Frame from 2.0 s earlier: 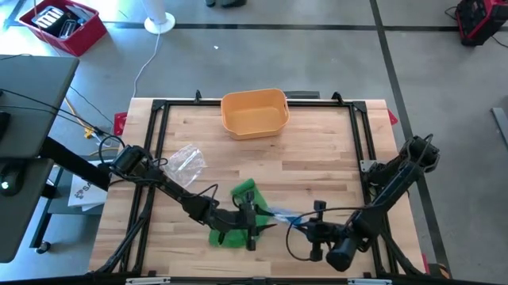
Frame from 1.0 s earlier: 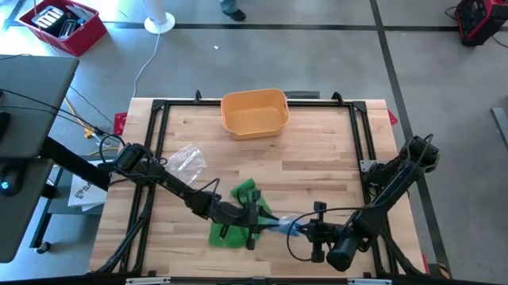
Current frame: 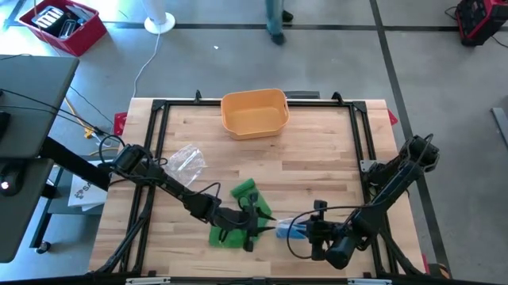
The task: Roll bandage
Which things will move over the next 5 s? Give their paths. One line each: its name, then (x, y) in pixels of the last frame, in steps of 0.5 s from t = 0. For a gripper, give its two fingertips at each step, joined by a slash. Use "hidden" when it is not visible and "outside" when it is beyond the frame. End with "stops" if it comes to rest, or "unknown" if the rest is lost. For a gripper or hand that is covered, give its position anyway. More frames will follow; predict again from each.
robot's right gripper: (297, 229)/(297, 224) (297, 228)/(297, 227) (296, 228)/(296, 228) (297, 227)/(297, 227) (296, 228)/(296, 228) (296, 228)/(296, 228) (296, 228)/(296, 228) (299, 229)/(299, 220) (283, 228)/(285, 217) (284, 222)/(284, 222) (284, 222)/(284, 222)

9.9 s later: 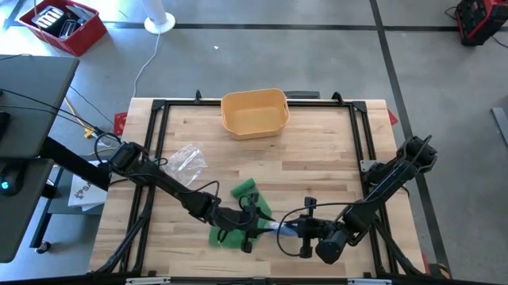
robot's right gripper: (284, 223)/(284, 223) (284, 223)/(284, 223) (288, 220)/(290, 211) (284, 223)/(285, 215) (283, 224)/(284, 217) (286, 212)/(286, 210) (278, 230)/(279, 222) (283, 224)/(283, 223) stops

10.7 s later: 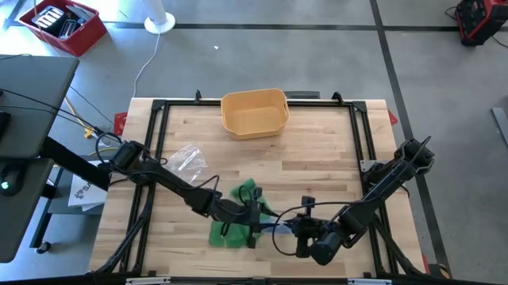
plastic bag with blue bandage: (275, 226) (275, 226) (275, 225) (275, 225) (275, 226) (275, 227) (271, 228) (268, 230) (268, 193) (269, 146) (270, 100)
robot's left gripper: (281, 218)/(280, 225) (280, 221)/(280, 221) (275, 218)/(275, 218) (275, 219)/(275, 219) (275, 219)/(275, 219) (268, 222)/(268, 222) (261, 225)/(261, 225) (261, 225)/(261, 225) (252, 205)/(253, 209) (219, 207)/(221, 212) (214, 209)/(216, 214)
robot's right gripper: (283, 222)/(283, 222) (283, 222)/(283, 222) (286, 219)/(286, 215) (275, 223)/(275, 217) (274, 220)/(274, 219) (285, 223)/(285, 223) (302, 222)/(302, 220) (282, 232)/(282, 220) (275, 209)/(275, 208) (270, 110)/(270, 110) (261, 99)/(261, 99)

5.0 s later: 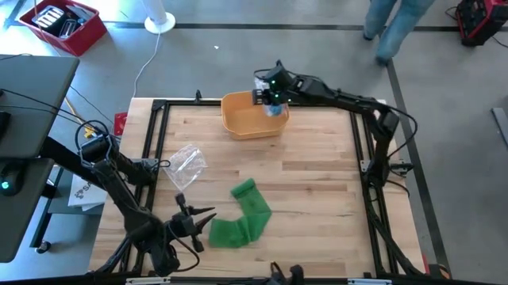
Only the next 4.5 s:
plastic bag with blue bandage: (270, 100) (273, 107) (276, 113) (280, 119) (287, 119) stops
orange plastic tray: (255, 114) (256, 115) (258, 116) (259, 117) (262, 119) stops
empty clear plastic bag: (184, 166) (184, 166) (184, 166) (184, 166) (184, 166) (184, 166) (190, 167) (217, 174) (223, 175) (219, 175)
robot's left gripper: (214, 209)/(216, 214) (211, 211)/(213, 216) (212, 210)/(213, 215) (211, 212)/(213, 216) (211, 212)/(213, 216) (212, 207)/(214, 211) (182, 177)/(184, 180) (221, 186)/(223, 188) (210, 183)/(210, 186) (202, 184)/(202, 186)
robot's right gripper: (261, 99)/(261, 99) (256, 100)/(256, 100) (249, 113)/(249, 113) (281, 116)/(281, 116) (293, 115)/(299, 114) (306, 122)/(314, 116) (281, 215)/(283, 206) (272, 234)/(272, 224) stops

